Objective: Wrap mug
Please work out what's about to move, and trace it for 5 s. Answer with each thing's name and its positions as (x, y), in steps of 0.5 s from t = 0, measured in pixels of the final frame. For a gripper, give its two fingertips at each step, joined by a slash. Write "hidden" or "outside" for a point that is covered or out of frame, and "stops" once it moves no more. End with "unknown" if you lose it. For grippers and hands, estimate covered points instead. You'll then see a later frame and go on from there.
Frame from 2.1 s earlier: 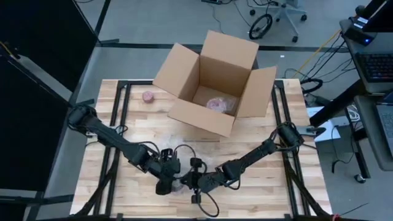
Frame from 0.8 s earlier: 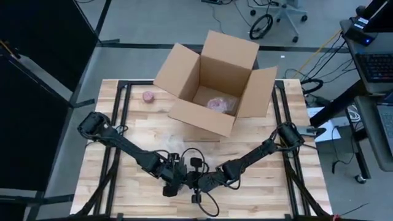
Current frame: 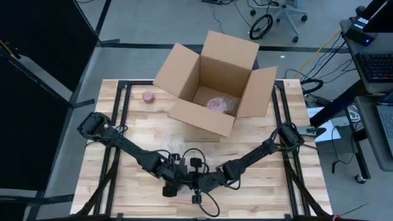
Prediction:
right gripper: (179, 180)/(181, 183) (179, 180)/(181, 183) (179, 180)/(180, 183) (179, 180)/(180, 184) (179, 179)/(180, 184) (181, 176)/(181, 186) (208, 183)/(206, 195) (211, 189)/(208, 201) (208, 188)/(206, 199) stops

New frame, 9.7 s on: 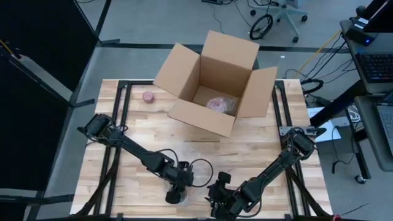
clear bubble wrap sheet: (178, 173) (179, 174) (179, 175) (180, 176) (180, 177) (181, 177) (181, 177) (181, 177) (181, 177) (181, 177) (179, 182)
left gripper: (176, 192)/(177, 190) (177, 192)/(178, 190) (177, 193)/(178, 191) (177, 194)/(177, 193) (176, 195)/(177, 193) (168, 186)/(169, 183) (154, 176)/(156, 173) (152, 174)/(156, 169) (161, 177)/(163, 169) (166, 182)/(166, 174) (166, 183)/(167, 175)
right gripper: (207, 187)/(204, 198) (207, 188)/(204, 198) (206, 189)/(203, 199) (205, 191)/(204, 204) (208, 192)/(207, 205) (205, 175)/(204, 189) (201, 160)/(199, 173) (199, 154)/(198, 167) (198, 152)/(196, 164) (193, 157)/(192, 161) (188, 168)/(188, 171)

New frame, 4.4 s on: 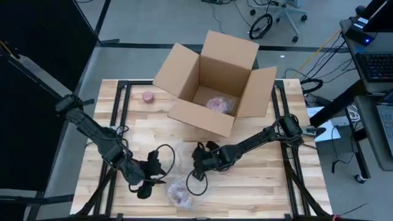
clear bubble wrap sheet: (181, 176) (179, 181) (177, 186) (176, 192) (177, 191) (178, 191) (179, 191) (180, 193) (181, 194) stops
left gripper: (166, 182)/(166, 174) (166, 183)/(166, 175) (166, 183)/(167, 175) (166, 184)/(168, 176) (168, 183)/(168, 175) (168, 182)/(169, 174) (171, 178)/(172, 169) (177, 181)/(177, 173) (180, 193)/(181, 186) (181, 194)/(183, 187) (182, 193)/(184, 188)
right gripper: (193, 155)/(193, 159) (189, 166)/(189, 169) (185, 176)/(185, 179) (181, 187)/(181, 190) (181, 187)/(181, 189) (182, 192)/(182, 195) stops

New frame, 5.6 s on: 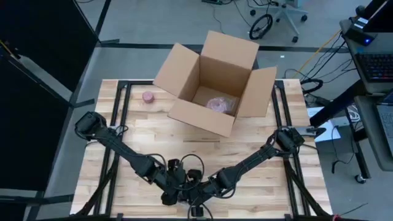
clear bubble wrap sheet: (184, 197) (185, 198) (186, 200) (187, 202) (189, 204) (190, 205) stops
pink mug: (183, 197) hidden hidden (186, 200) (187, 200) (187, 200) (187, 201) stops
right gripper: (184, 195)/(184, 198) (185, 195)/(185, 198) (187, 195)/(187, 200) (187, 194)/(188, 201) (189, 192)/(190, 201) (189, 184)/(190, 195) (192, 188)/(193, 199) (198, 192)/(200, 202) stops

